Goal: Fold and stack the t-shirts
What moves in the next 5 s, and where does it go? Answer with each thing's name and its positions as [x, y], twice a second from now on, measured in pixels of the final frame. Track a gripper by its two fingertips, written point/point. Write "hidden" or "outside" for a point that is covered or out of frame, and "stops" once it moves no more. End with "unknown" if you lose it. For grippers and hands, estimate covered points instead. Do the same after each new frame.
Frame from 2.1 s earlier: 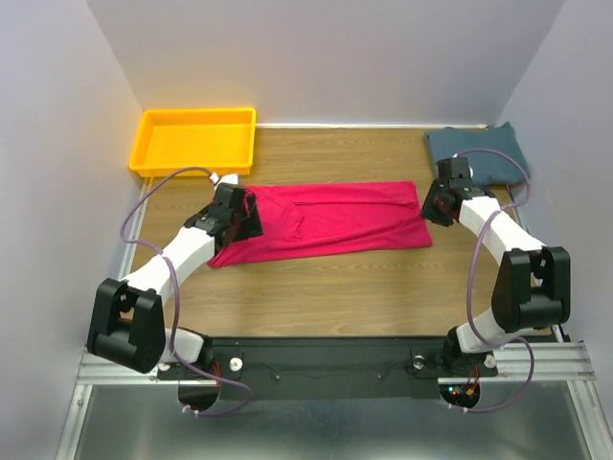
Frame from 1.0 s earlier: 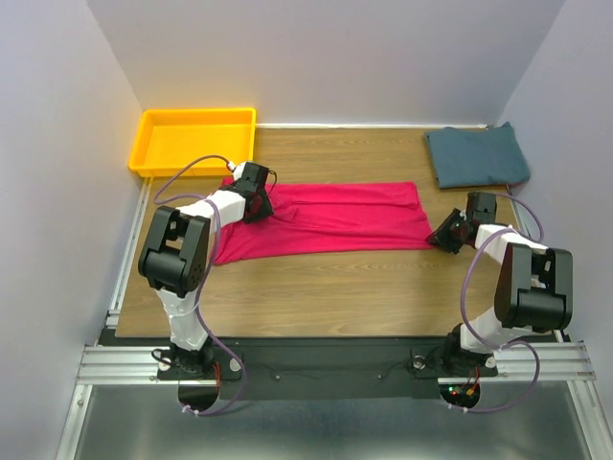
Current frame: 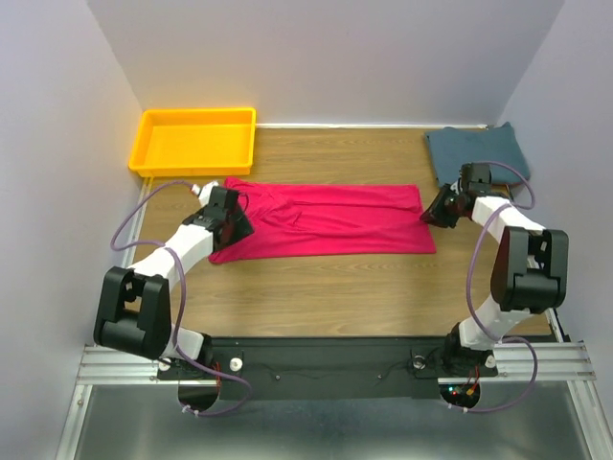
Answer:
pink-red t-shirt: [322, 219] [322, 219] [322, 219] [322, 219] [322, 222] [321, 232] [319, 239] [322, 240] [337, 245] [357, 250] [357, 248]
robot's left gripper: [226, 242]/[246, 232] [207, 258]/[223, 245] [203, 255]/[227, 240] [227, 237]/[254, 227] [231, 238]/[257, 230] [227, 239]/[253, 232] [222, 231]/[250, 225] [235, 235]/[256, 229] [258, 209]/[280, 206] [294, 185]/[319, 188] [296, 149]/[324, 152]
robot's right gripper: [420, 217]/[423, 220] [419, 218]/[421, 219] [412, 208]/[416, 210] [383, 228]/[390, 229] [392, 248]/[401, 250] [387, 269]/[398, 272] [381, 296]/[395, 297] [378, 289]/[389, 289] [367, 317]/[378, 316] [338, 324]/[349, 322] [340, 268]/[350, 267]

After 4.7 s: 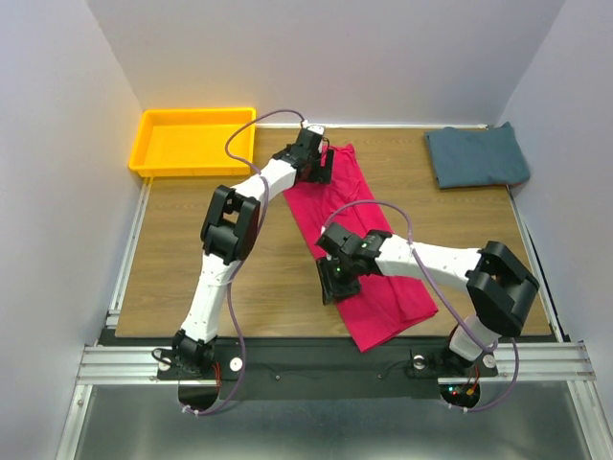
pink-red t-shirt: [357, 248] [357, 248] [357, 248] [357, 248] [353, 243] [344, 231] [342, 228] [342, 228] [342, 228] [336, 232] [332, 234]
robot's left gripper: [300, 176]/[326, 180] [277, 126]/[309, 125] [270, 182]/[296, 180] [289, 177]/[305, 177] [289, 178]/[304, 178] [284, 160]/[305, 156] [301, 164]/[325, 162] [307, 273]/[328, 275] [320, 287]/[332, 291] [298, 293]/[312, 299] [286, 296]/[314, 299]
robot's right gripper: [324, 305]/[335, 302] [362, 232]/[371, 232] [376, 222]/[382, 222] [380, 234]/[387, 234] [380, 233]/[391, 233] [376, 234]/[388, 235] [376, 262]/[383, 263] [386, 273]/[392, 274] [387, 277]/[393, 278] [388, 281]/[395, 282] [387, 295]/[403, 299]

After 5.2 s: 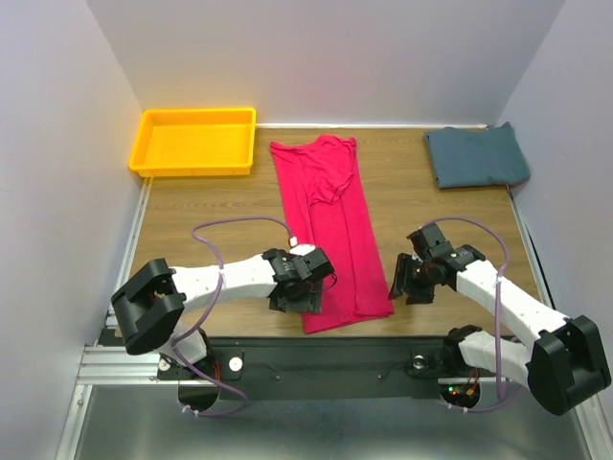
pink-red t-shirt: [332, 234] [332, 234] [332, 234] [332, 234] [332, 234] [331, 231] [329, 219] [327, 207] [325, 199] stops
robot's left gripper: [286, 310]/[312, 312] [290, 324]/[309, 326] [294, 325]/[308, 327] [305, 327]/[307, 327] [307, 328]/[307, 328] [301, 311]/[301, 311] [283, 234]/[283, 234] [281, 210]/[281, 210] [282, 202]/[282, 202] [276, 199]/[281, 200] [260, 189]/[286, 190]
robot's right gripper: [388, 298]/[404, 303] [384, 309]/[401, 312] [382, 312]/[398, 314] [386, 313]/[392, 313] [388, 311]/[388, 311] [385, 289]/[385, 289] [372, 227]/[372, 227] [374, 204]/[374, 204] [366, 198]/[366, 198] [362, 199]/[365, 198] [357, 197]/[367, 197]

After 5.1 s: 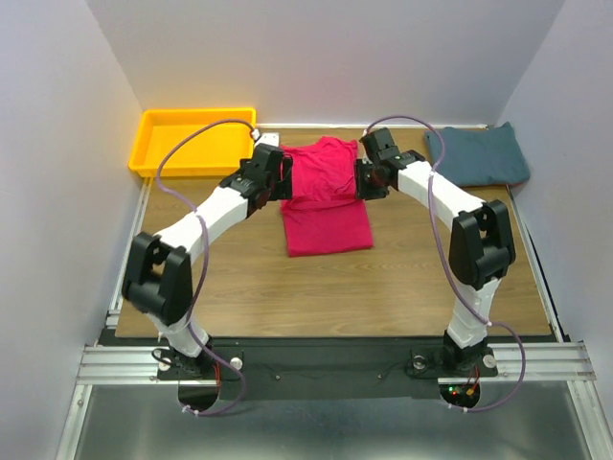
pink-red t-shirt: [324, 198] [324, 198] [324, 198] [323, 198] [322, 197] [321, 196] [321, 195] [321, 195] [321, 195] [322, 196] [323, 212]
robot's left gripper: [259, 191]/[285, 191] [250, 221]/[277, 220] [253, 222]/[280, 223] [274, 227]/[293, 228] [285, 210]/[309, 217] [283, 194]/[305, 204] [281, 175]/[302, 185] [279, 173]/[301, 179] [292, 212]/[298, 213] [291, 238]/[294, 238] [278, 265]/[285, 262]
robot's right gripper: [357, 198]/[366, 198] [350, 205]/[353, 205] [346, 182]/[350, 182] [355, 180]/[368, 180] [375, 214]/[402, 217] [380, 226]/[408, 231] [381, 231]/[408, 235] [374, 232]/[394, 235] [342, 229]/[344, 230] [349, 243]/[350, 244] [358, 255]/[360, 256]

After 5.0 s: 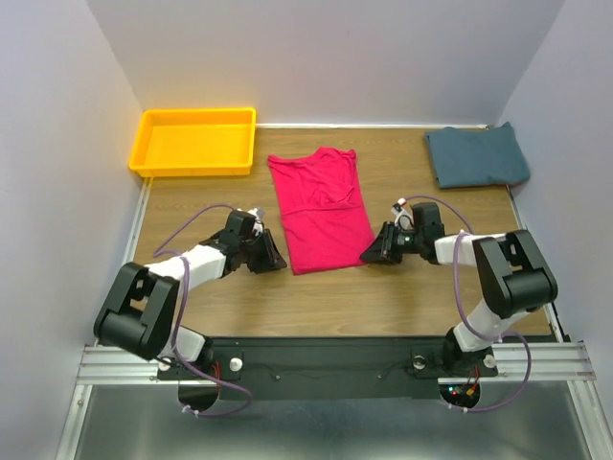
pink-red t-shirt: [323, 212] [323, 212] [327, 217] [327, 227] [327, 234] stops
robot's left gripper: [279, 266]/[285, 264] [292, 215]/[300, 212] [289, 227]/[297, 225] [278, 244]/[294, 240] [281, 192]/[288, 190] [285, 184]/[291, 183] [287, 183]/[294, 182] [275, 173]/[297, 170] [267, 241]/[295, 239] [276, 284]/[301, 282] [279, 294]/[297, 293]
robot's right gripper: [358, 257]/[360, 258] [347, 205]/[349, 206] [356, 227]/[358, 228] [367, 232]/[370, 234] [354, 176]/[357, 177] [351, 177]/[355, 178] [354, 179]/[357, 180] [361, 172]/[369, 176] [384, 206]/[407, 212] [386, 260]/[412, 266] [373, 271]/[400, 276]

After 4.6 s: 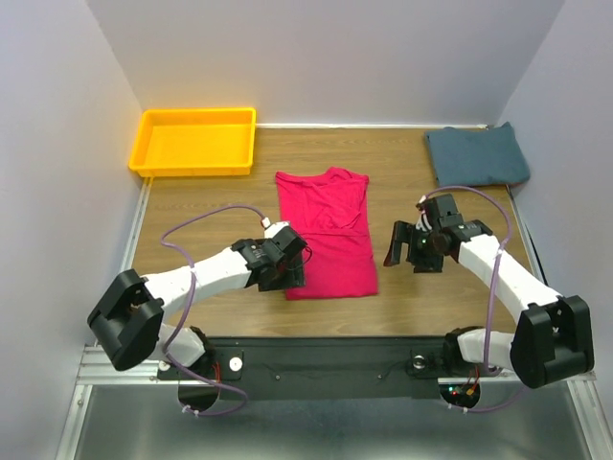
pink-red t-shirt: [327, 237] [327, 237] [327, 237] [326, 237] [326, 237] [327, 242] [329, 251] [326, 238] [325, 235] [324, 233] [325, 226]
robot's left gripper: [277, 287]/[300, 284] [280, 294]/[297, 293] [293, 294]/[293, 294] [293, 294]/[294, 294] [293, 294]/[294, 294] [291, 295]/[291, 295] [294, 315]/[294, 315] [284, 256]/[285, 255] [280, 232]/[280, 232] [277, 221]/[278, 220] [279, 212]/[280, 212]
robot's right gripper: [384, 264]/[410, 270] [370, 274]/[398, 279] [362, 289]/[386, 293] [368, 291]/[381, 293] [364, 293]/[373, 294] [366, 293]/[366, 293] [386, 309]/[386, 309] [375, 239]/[375, 239] [373, 213]/[373, 213] [363, 201]/[363, 201] [365, 198]/[365, 198]

